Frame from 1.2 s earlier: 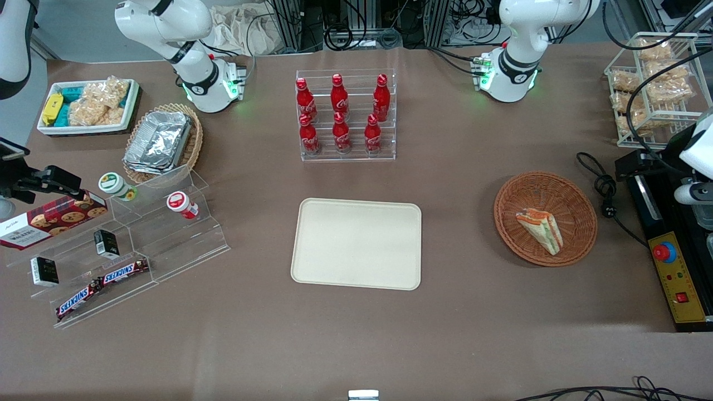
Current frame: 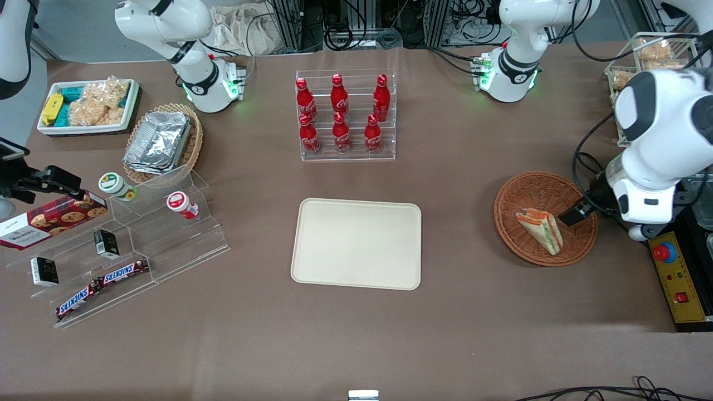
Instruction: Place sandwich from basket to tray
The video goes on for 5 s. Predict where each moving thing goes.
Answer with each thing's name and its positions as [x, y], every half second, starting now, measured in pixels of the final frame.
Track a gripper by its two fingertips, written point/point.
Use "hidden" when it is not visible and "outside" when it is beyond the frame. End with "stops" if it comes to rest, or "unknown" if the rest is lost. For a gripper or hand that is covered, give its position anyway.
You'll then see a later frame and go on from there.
wrapped triangular sandwich: [541, 229] [541, 229] [541, 229] [541, 229] [553, 233] [556, 232] [518, 222] hidden hidden hidden hidden
gripper: [568, 225]/[592, 202] [552, 233]/[568, 208] [545, 239]/[561, 215] [540, 242]/[557, 220] [544, 241]/[552, 230] [576, 241]/[580, 237] [519, 225]/[525, 222] [417, 231]/[422, 230] [399, 242]/[404, 241] [394, 246]/[407, 245] [397, 257]/[430, 253]

